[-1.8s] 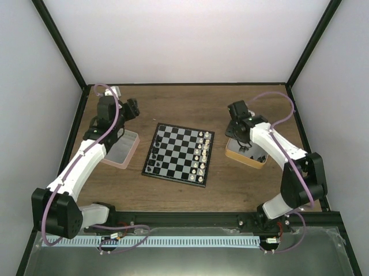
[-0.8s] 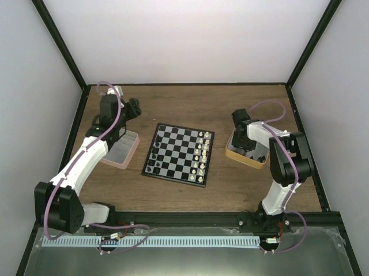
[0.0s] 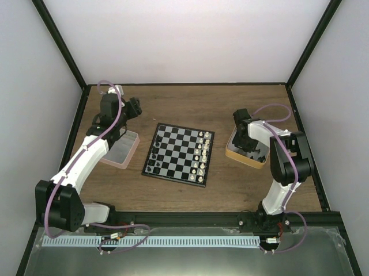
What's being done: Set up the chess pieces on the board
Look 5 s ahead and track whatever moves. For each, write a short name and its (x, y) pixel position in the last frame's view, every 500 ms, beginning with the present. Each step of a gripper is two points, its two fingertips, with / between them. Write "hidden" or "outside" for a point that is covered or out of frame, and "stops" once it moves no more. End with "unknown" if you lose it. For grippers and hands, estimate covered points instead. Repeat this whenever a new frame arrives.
black chess piece: (240, 150) hidden (206, 113) (195, 117) (188, 120) (183, 121) (169, 116) hidden hidden hidden hidden
robot's left gripper: (125, 104)/(138, 99) (127, 103)/(140, 99) (157, 97)/(166, 95) (179, 110)/(180, 106) (182, 118)/(182, 115) (183, 119)/(183, 119) (168, 108)/(168, 108) (159, 115)/(160, 115) (160, 119)/(161, 119) (160, 123)/(161, 123) (160, 123)/(162, 123)
robot's right gripper: (242, 146)/(248, 149) (242, 144)/(245, 145) (208, 116)/(210, 116) (184, 123)/(185, 122) (182, 125)/(183, 124) (182, 125)/(183, 124) (196, 118)/(205, 117) (209, 112)/(222, 115) (214, 113)/(228, 117) (214, 116)/(228, 120) (214, 116)/(228, 121)

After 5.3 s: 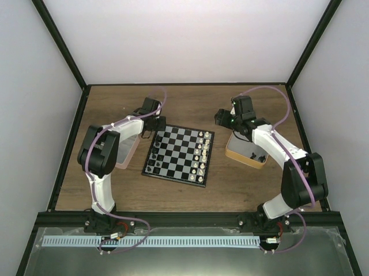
black chess pawn: (264, 158) (264, 158) (264, 158) (264, 158) (264, 158) hidden hidden hidden hidden hidden (162, 152)
robot's left gripper: (157, 123)/(165, 124) (154, 112)/(164, 112) (154, 112)/(163, 112) (153, 112)/(163, 112) (153, 112)/(163, 112) (153, 112)/(162, 112) (147, 111)/(157, 110) (136, 115)/(145, 112) (134, 118)/(143, 115) stops
robot's right gripper: (216, 116)/(229, 121) (252, 130)/(259, 136) (259, 149)/(266, 154) (260, 152)/(266, 155) (258, 153)/(262, 155) (259, 152)/(260, 153) (243, 120)/(244, 121) (176, 135)/(177, 135) (162, 148)/(163, 147) (160, 151)/(162, 150) (158, 150)/(164, 146)

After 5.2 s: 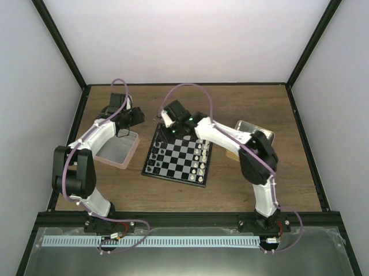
black chess pawn: hidden hidden (253, 156) hidden hidden hidden hidden (250, 154) (251, 149) (252, 145) (251, 146)
black chess pawn: hidden hidden (260, 159) (260, 159) (260, 159) hidden hidden hidden hidden (265, 153) (265, 152)
robot's left gripper: (134, 118)/(143, 115) (136, 112)/(145, 109) (137, 113)/(146, 110) (139, 113)/(148, 110) (139, 110)/(148, 107) stops
robot's right gripper: (159, 137)/(168, 133) (214, 124)/(225, 127) (235, 142)/(246, 147) (250, 154)/(260, 159) (255, 154)/(262, 159) (253, 146)/(259, 150) (257, 143)/(264, 149) (260, 138)/(266, 144) (257, 140)/(263, 145) (258, 144)/(265, 150) (254, 140)/(262, 145)

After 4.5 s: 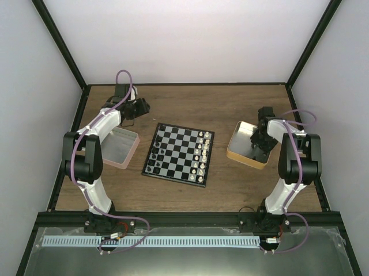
robot's right gripper: (258, 144)/(265, 150) (255, 140)/(262, 146) (249, 142)/(256, 146) (247, 141)/(256, 145) (259, 140)/(267, 144) (259, 147)/(266, 152) (261, 145)/(269, 151) (245, 142)/(254, 146) (245, 145)/(252, 148) (246, 147)/(254, 151) (247, 147)/(253, 151)

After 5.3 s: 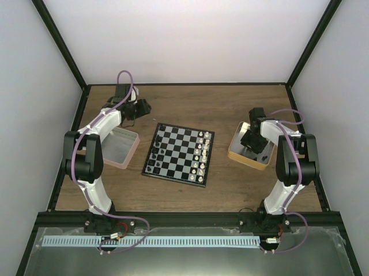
black chess pawn: (248, 150) hidden hidden hidden (195, 120) (186, 120) (185, 120) hidden hidden hidden hidden
robot's left gripper: (141, 111)/(150, 107) (141, 111)/(150, 107) (147, 111)/(156, 108) (166, 107)/(175, 107) (181, 119)/(189, 120) (184, 119)/(187, 120) (184, 119)/(187, 119) (186, 119)/(187, 119) (180, 124)/(181, 124) (181, 130)/(182, 131) (185, 134)/(185, 134)
robot's right gripper: (245, 146)/(253, 151) (246, 149)/(250, 152) (242, 143)/(246, 146) (222, 118)/(225, 123) (192, 119)/(194, 125) (184, 119)/(185, 125) (183, 117)/(185, 123) (183, 116)/(185, 124) (186, 115)/(192, 122) (183, 125)/(190, 127) (181, 129)/(186, 129)

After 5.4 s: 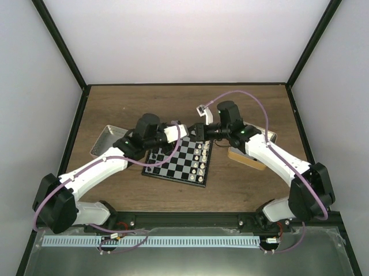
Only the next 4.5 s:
black chess pawn: hidden hidden (184, 123) (184, 123) (183, 124) (183, 124) (182, 124) hidden hidden (163, 142)
robot's left gripper: (185, 134)/(185, 134) (181, 125)/(187, 138) (169, 117)/(182, 124) (183, 121)/(183, 119) (183, 124)/(183, 122) (183, 123)/(183, 122) (178, 122)/(178, 122) (166, 131)/(166, 131) (169, 130)/(170, 130) (168, 128)/(168, 128)
robot's right gripper: (183, 134)/(186, 133) (185, 134)/(186, 134) (187, 123)/(188, 122) (186, 124)/(187, 124) (185, 124)/(186, 123) (185, 125)/(185, 124) (188, 123)/(194, 120) (197, 127)/(207, 127) (200, 131)/(211, 132) (200, 131)/(211, 132)

